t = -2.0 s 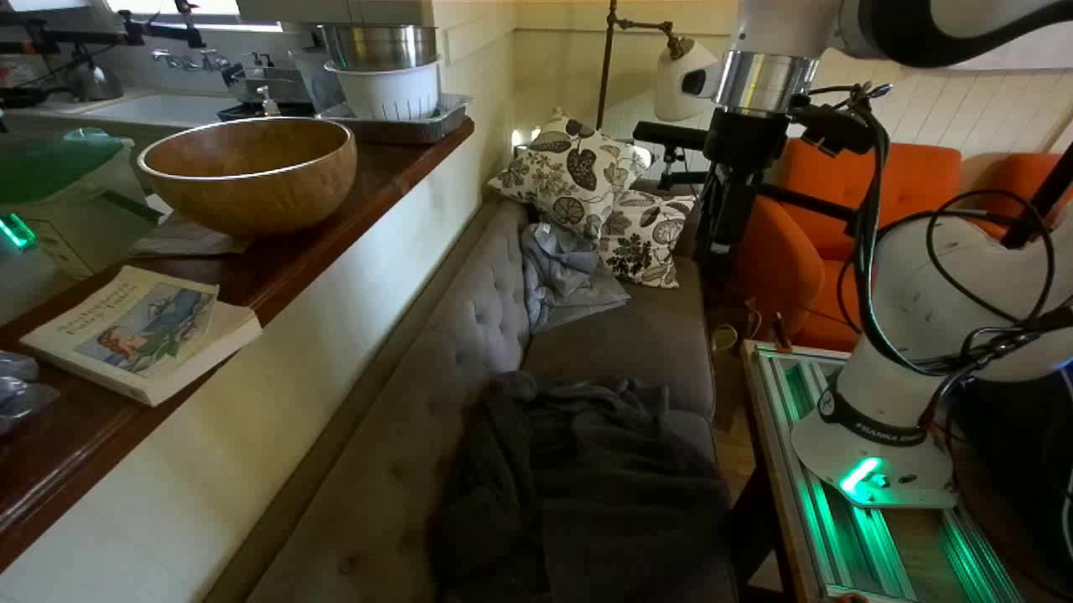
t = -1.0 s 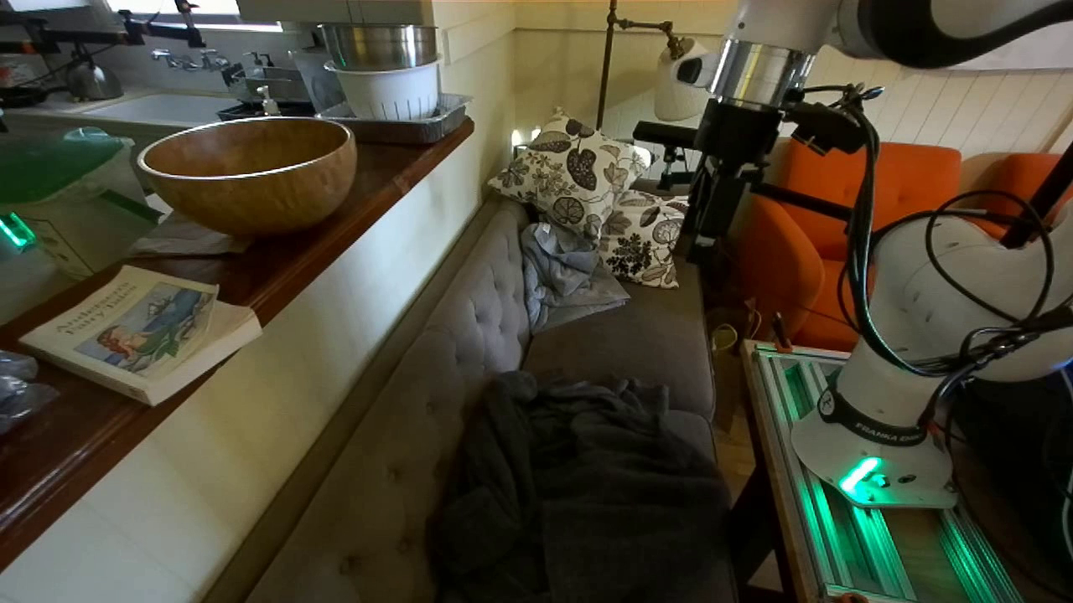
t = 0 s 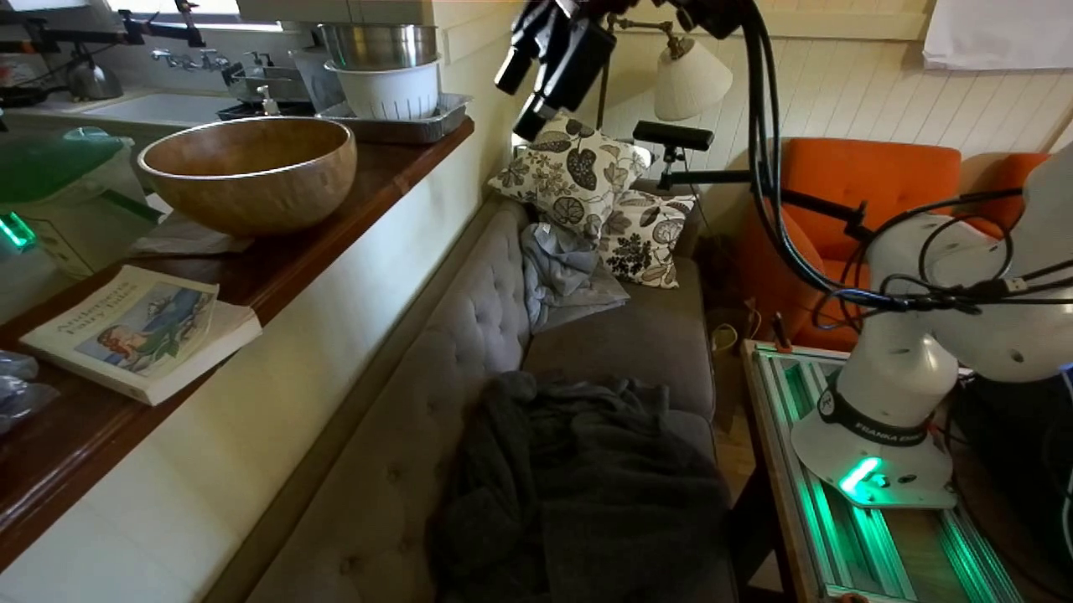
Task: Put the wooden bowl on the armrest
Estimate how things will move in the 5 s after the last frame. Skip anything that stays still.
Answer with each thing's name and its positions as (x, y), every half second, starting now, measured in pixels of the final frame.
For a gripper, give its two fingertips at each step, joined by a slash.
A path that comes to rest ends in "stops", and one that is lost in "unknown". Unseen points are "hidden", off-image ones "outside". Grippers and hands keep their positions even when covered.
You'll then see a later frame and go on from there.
gripper: (504, 90)/(520, 134) (404, 12)/(422, 72) (402, 10)/(421, 69) outside/(385, 27) outside/(344, 34) (259, 31)/(325, 87) (284, 59)/(344, 105) (334, 122)/(387, 152) (314, 147)/(367, 176) (292, 125)/(348, 159) (283, 160)/(335, 192)

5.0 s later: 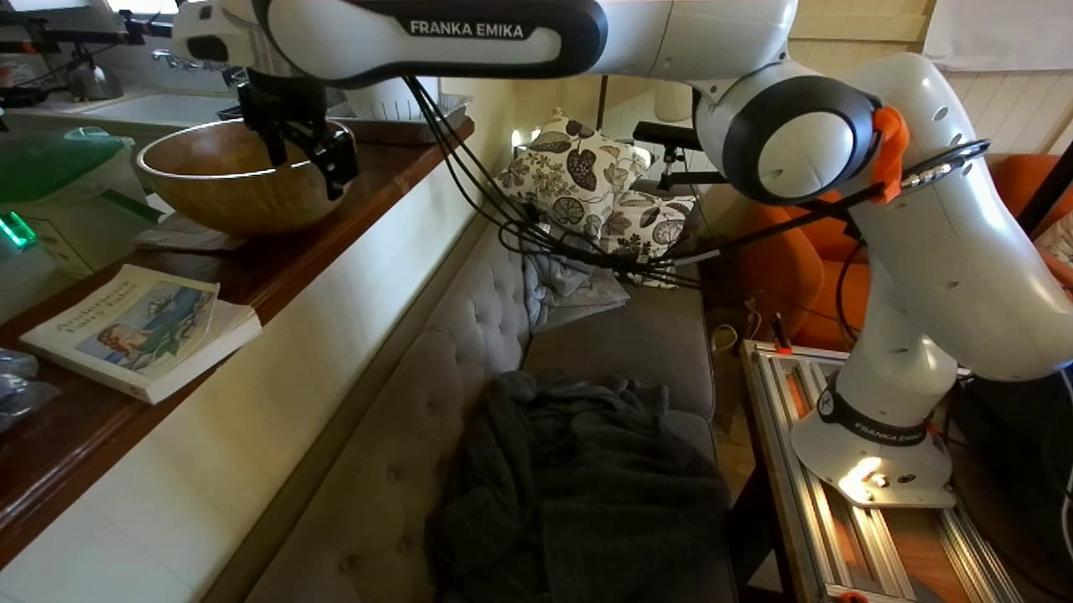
wooden bowl: (248, 174) (246, 174) (245, 174) (231, 174) (224, 147) (225, 106) (250, 94) (279, 99) (310, 111) (344, 125) (431, 159)
gripper: (283, 160)/(335, 192) (279, 167)/(318, 198) (291, 182)/(304, 194) (299, 187)/(306, 194) (288, 160)/(296, 167) (315, 90)/(325, 97) (347, 62)/(358, 68) (362, 98)/(372, 102) (381, 124)/(391, 127) (418, 103)/(427, 107) (498, 137)/(506, 140)

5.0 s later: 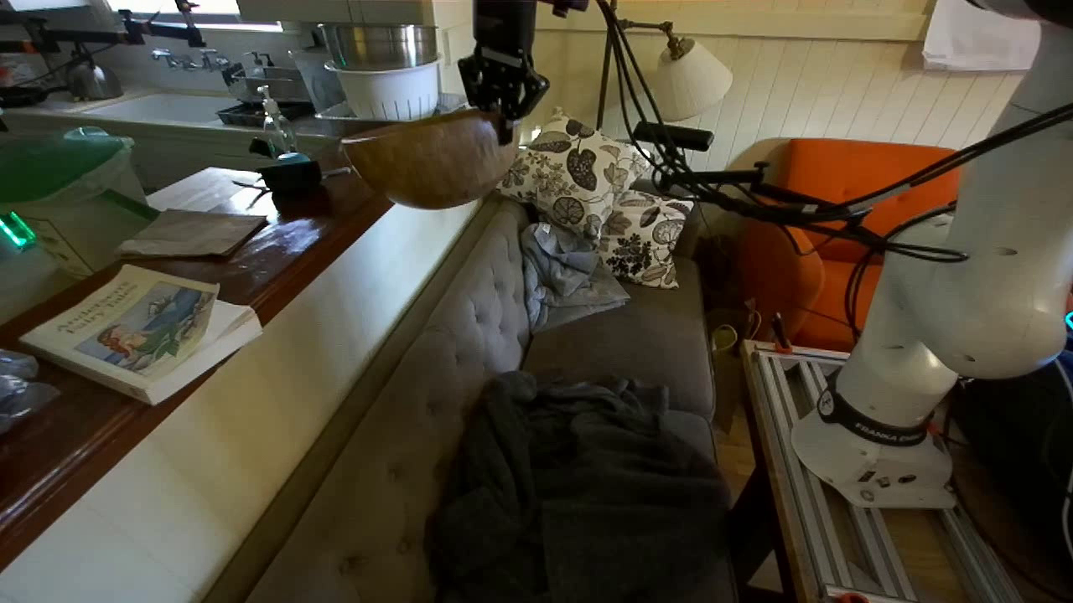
wooden bowl: (431, 159) (511, 195) (537, 236) (559, 279) (570, 338) (562, 382) (541, 462) (538, 542) (533, 578) (513, 588) (475, 596)
organic snack bag: hidden hidden hidden (593, 278) (603, 335) (591, 373) (568, 439) (560, 509) (554, 551) (541, 576) (533, 591)
black oblong case: hidden hidden hidden hidden (568, 380) (555, 411) (533, 500) (511, 575) hidden hidden hidden
gripper: (498, 137)/(506, 140) (577, 173)/(586, 176) (621, 246)/(630, 249) (625, 263)/(634, 266) (640, 319)/(650, 320) (651, 356)/(662, 355) (622, 400)/(634, 399) (637, 496)/(648, 490) (640, 513)/(651, 507) (651, 592)/(661, 582) outside

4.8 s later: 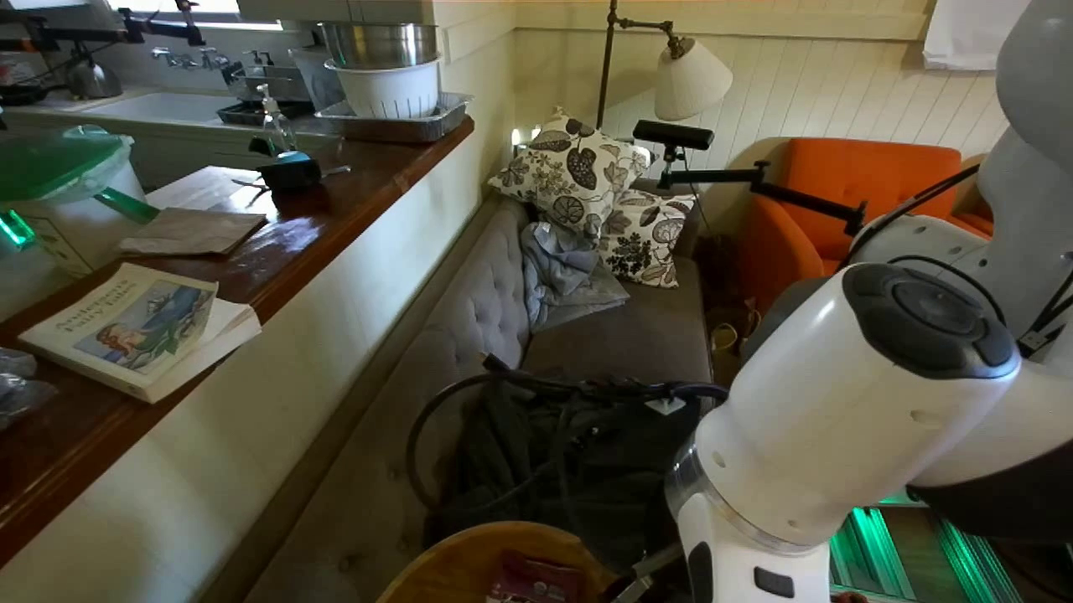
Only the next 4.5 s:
wooden bowl: (501, 595) (437, 599) hidden hidden hidden hidden (387, 601) (399, 601) hidden hidden
gripper: outside/(629, 599) outside outside outside outside outside outside outside outside outside

